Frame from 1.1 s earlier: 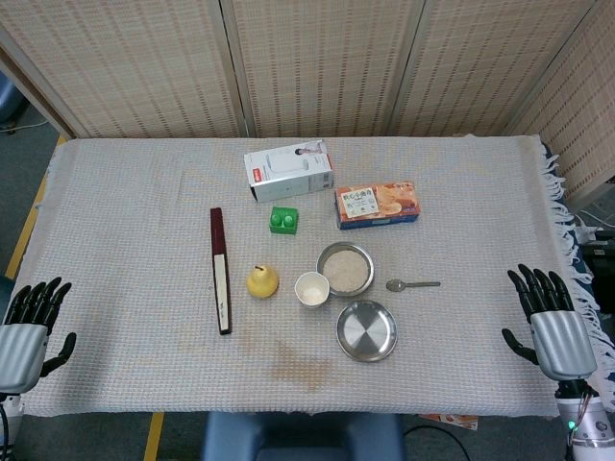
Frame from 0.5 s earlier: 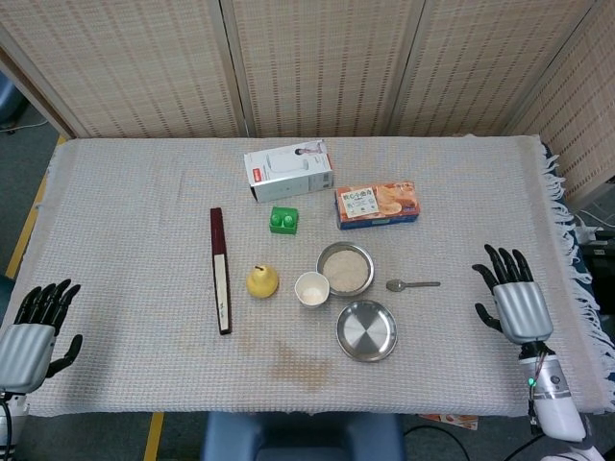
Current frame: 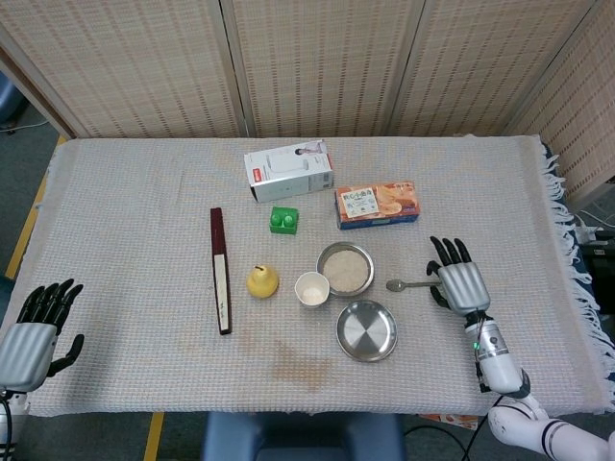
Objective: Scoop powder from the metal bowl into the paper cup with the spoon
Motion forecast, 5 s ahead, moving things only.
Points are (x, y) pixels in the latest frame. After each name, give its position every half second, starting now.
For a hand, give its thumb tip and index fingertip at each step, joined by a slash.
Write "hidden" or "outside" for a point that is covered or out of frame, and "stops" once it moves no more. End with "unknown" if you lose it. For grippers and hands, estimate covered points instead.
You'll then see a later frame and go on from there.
metal spoon: (411, 285) (411, 285) (411, 285) (411, 286) (411, 287) (411, 283) (407, 269) (380, 256) (371, 257) (363, 263) (353, 269)
right robot hand: (432, 287)/(429, 272) (420, 289)/(417, 277) (417, 289)/(415, 280) (417, 289)/(415, 282) (417, 290)/(415, 282) (417, 286)/(415, 278) (413, 272)/(411, 264) (387, 258)/(382, 250) (375, 259)/(366, 251) (365, 264)/(356, 258) (357, 269)/(347, 263)

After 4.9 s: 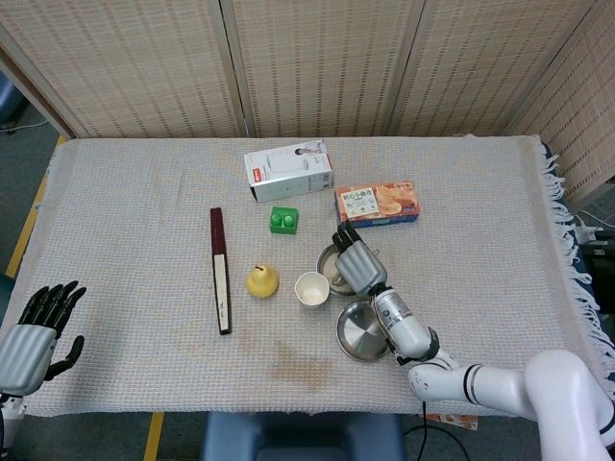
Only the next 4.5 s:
metal spoon: (355, 268) (348, 272) (355, 269) (344, 265) (323, 272) (319, 275) (316, 276) (329, 278) (358, 301) (371, 323)
right robot hand: (357, 269)/(348, 262) (353, 272)/(343, 264) (358, 269)/(351, 261) (350, 266)/(343, 258) (326, 273)/(316, 264) (321, 275)/(312, 269) (320, 276)/(313, 272) (329, 281)/(319, 275) (361, 303)/(352, 294) (377, 323)/(370, 314)

